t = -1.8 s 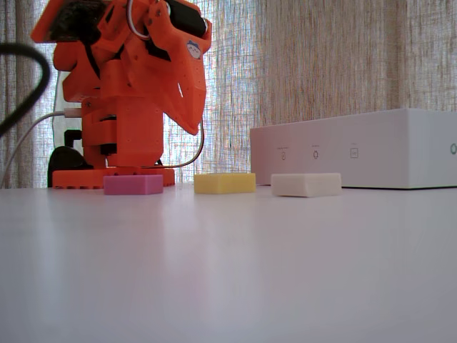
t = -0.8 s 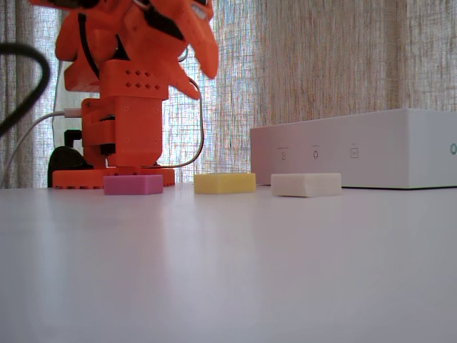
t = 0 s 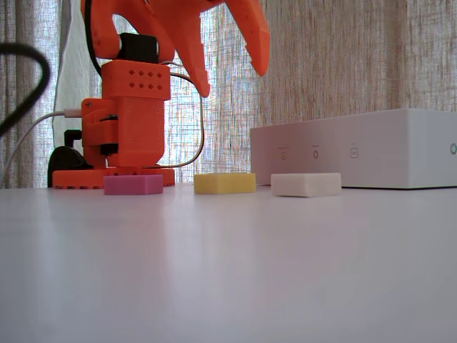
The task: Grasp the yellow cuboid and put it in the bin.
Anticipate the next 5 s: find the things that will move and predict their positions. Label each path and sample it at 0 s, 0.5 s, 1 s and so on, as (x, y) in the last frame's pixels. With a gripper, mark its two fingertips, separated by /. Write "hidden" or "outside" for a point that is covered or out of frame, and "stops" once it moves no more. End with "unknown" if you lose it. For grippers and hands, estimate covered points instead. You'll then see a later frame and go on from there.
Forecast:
yellow cuboid: (225, 183) (225, 183) (225, 183) (225, 183) (224, 183) (216, 183) (255, 109) (334, 25) (353, 62) hidden hidden
orange gripper: (206, 96)/(261, 75) (183, 122)/(235, 105) (189, 159)/(243, 153) (194, 185)/(250, 185) (199, 192)/(251, 193) (201, 190)/(232, 192) (227, 114)/(257, 116) (299, 32)/(327, 22) (323, 75)/(350, 43) (284, 69)/(315, 28) (245, 62)/(280, 13)

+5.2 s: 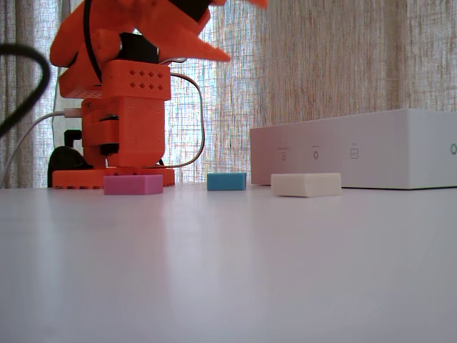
orange gripper: (230, 59)/(266, 6) (217, 91)/(240, 56) (204, 123)/(213, 106) (199, 136)/(202, 126) stops

